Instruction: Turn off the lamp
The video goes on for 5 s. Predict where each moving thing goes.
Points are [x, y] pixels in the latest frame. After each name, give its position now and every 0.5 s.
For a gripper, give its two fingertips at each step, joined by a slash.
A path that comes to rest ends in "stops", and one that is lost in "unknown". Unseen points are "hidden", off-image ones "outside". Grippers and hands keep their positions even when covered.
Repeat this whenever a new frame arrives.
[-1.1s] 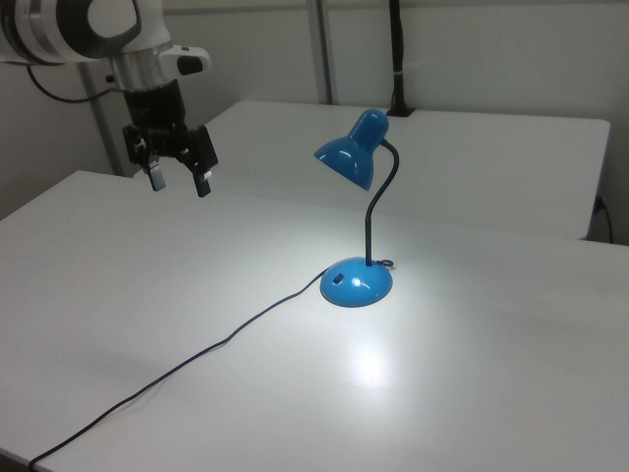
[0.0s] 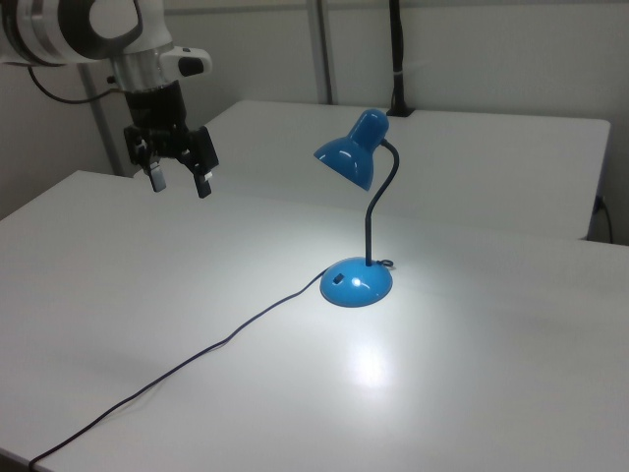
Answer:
gripper: [204, 196]/[163, 191] [205, 199]/[165, 194] [190, 204]/[183, 204] [188, 202]/[188, 202] [202, 234]/[201, 234] [234, 237]/[233, 237] [266, 245]/[266, 245] [296, 267]/[296, 267] [326, 270]/[325, 270] [337, 277]/[337, 277] [338, 277]/[337, 277]

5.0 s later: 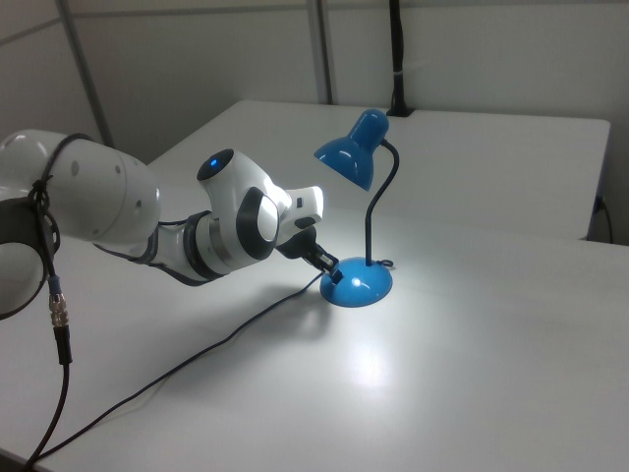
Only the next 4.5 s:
gripper: [338, 277]/[337, 277] [337, 279]/[337, 279] [336, 281]/[335, 281] [309, 258]/[309, 258] [261, 244]/[261, 244] [213, 221]/[213, 221] [190, 204]/[190, 204] [183, 194]/[183, 194] [193, 195]/[178, 194] [206, 189]/[162, 186]

